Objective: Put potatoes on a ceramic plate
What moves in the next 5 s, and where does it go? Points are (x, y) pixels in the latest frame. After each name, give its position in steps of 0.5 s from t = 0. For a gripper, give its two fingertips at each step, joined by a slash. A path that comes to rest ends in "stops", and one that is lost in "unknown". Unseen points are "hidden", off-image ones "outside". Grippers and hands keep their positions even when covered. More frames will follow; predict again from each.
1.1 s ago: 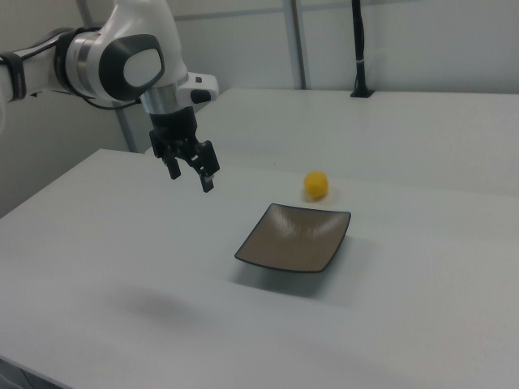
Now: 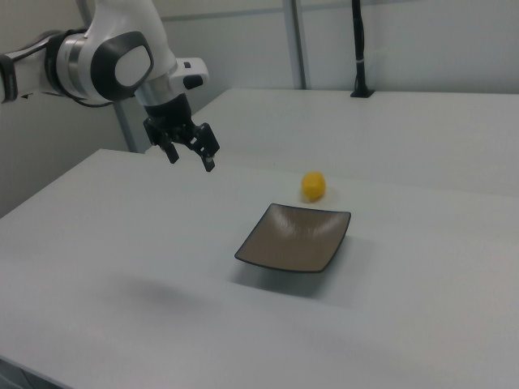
yellow potato: (314, 186) (314, 186) (314, 186) (314, 186) (314, 186) (314, 186) (314, 186) (315, 177) (311, 171) (297, 175) (288, 188)
gripper: (211, 169)/(178, 161) (228, 149)/(196, 144) (273, 141)/(242, 137) (304, 148)/(274, 146) (319, 168)/(290, 168) (326, 173)/(297, 173) (327, 183)/(298, 183) (323, 184)/(306, 186) (322, 166)/(304, 167) (314, 159)/(295, 161) (290, 187)/(269, 188)

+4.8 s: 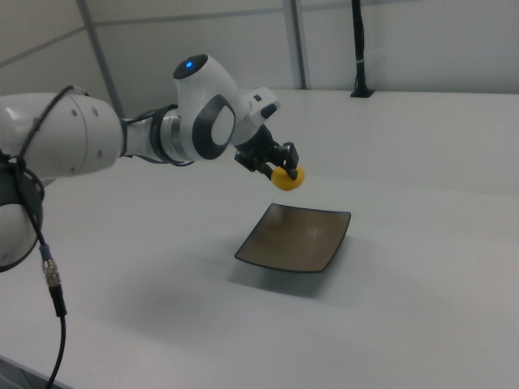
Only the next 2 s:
yellow potato: (288, 177) (287, 209) (287, 240) stops
gripper: (295, 176)/(275, 177) (294, 193)/(262, 194) (272, 212)/(238, 210) (214, 185)/(181, 177) (208, 183)/(179, 172)

